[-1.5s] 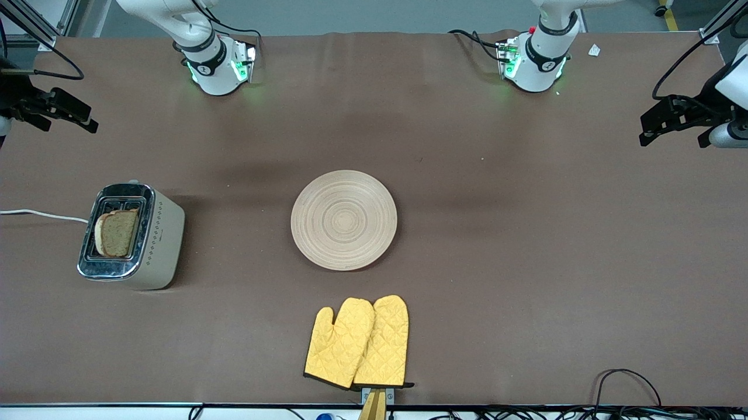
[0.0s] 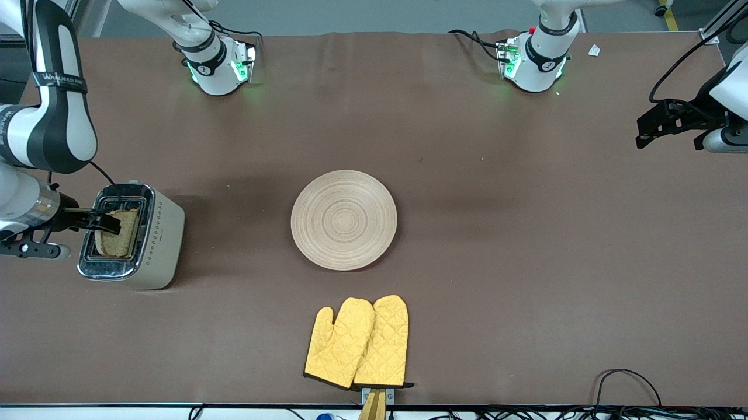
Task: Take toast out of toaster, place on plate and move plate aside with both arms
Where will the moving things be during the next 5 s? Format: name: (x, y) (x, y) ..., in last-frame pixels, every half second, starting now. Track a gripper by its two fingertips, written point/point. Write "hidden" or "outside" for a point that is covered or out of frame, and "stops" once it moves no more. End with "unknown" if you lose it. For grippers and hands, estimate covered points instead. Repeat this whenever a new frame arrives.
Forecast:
slice of toast: (116, 232) (116, 232) (116, 232) (129, 228) (162, 219) (213, 216) (274, 219) (336, 222) (328, 225) (318, 229) (316, 230)
robot's left gripper: (640, 144)/(693, 146) (650, 143)/(704, 144) (651, 143)/(705, 144) (650, 143)/(705, 144) (652, 143)/(706, 144) (652, 143)/(707, 144) (652, 144)/(706, 145) (651, 144)/(706, 145) (652, 145)/(706, 145) (652, 145)/(706, 145) (638, 160)/(688, 162)
robot's right gripper: (77, 227)/(115, 231) (83, 230)/(109, 232) (102, 233)/(107, 234) (85, 230)/(87, 230) (111, 217)/(113, 216) (232, 223)/(234, 223) (318, 211)/(319, 211) (321, 217)/(322, 216) (293, 227)/(299, 224) (262, 226)/(281, 220) (247, 223)/(269, 217)

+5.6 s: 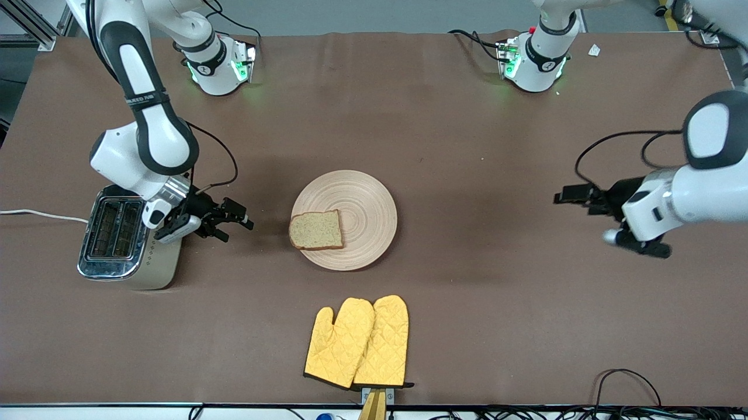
slice of toast: (316, 230) (316, 230) (316, 230) (316, 230) (316, 230) (316, 230) (318, 232) (346, 244) (433, 258) (515, 262) (522, 263)
round wooden plate: (344, 220) (344, 220) (344, 220) (344, 220) (344, 220) (344, 220) (347, 223) (375, 234) (460, 246) (540, 248) (543, 249)
robot's left gripper: (555, 199)/(587, 210) (493, 216)/(512, 228) (435, 227)/(448, 237) (402, 222)/(411, 231) (392, 221)/(398, 227) (391, 223)/(394, 225) (392, 226)/(393, 227) (423, 240)/(424, 241) (524, 248)/(525, 250) (599, 242)/(599, 243) (594, 240)/(593, 243)
robot's right gripper: (229, 238)/(252, 227) (198, 226)/(230, 219) (95, 185)/(133, 179) (25, 158)/(72, 153) (18, 153)/(64, 150) (20, 155)/(66, 152) (26, 156)/(73, 152) stops

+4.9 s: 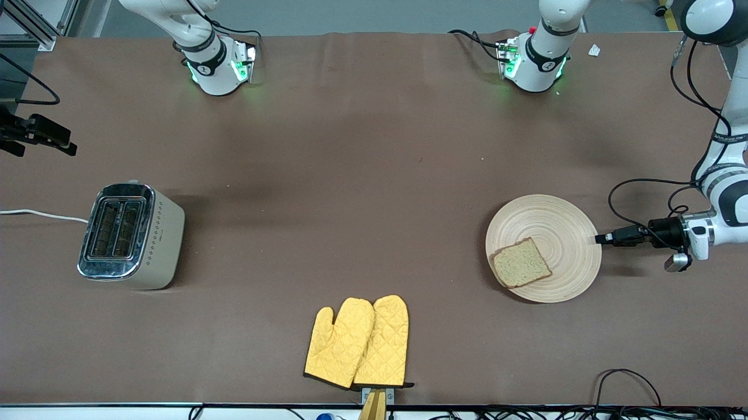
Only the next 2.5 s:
robot's left gripper: (596, 241)/(596, 242) (617, 244)/(620, 249) (655, 242)/(674, 247) (640, 199)/(682, 203) (630, 170)/(682, 173) (624, 141)/(676, 143)
robot's right gripper: (25, 152)/(73, 151) (12, 149)/(62, 149) (6, 147)/(58, 145) (10, 152)/(59, 151) (8, 131)/(59, 129) (10, 129)/(60, 127)

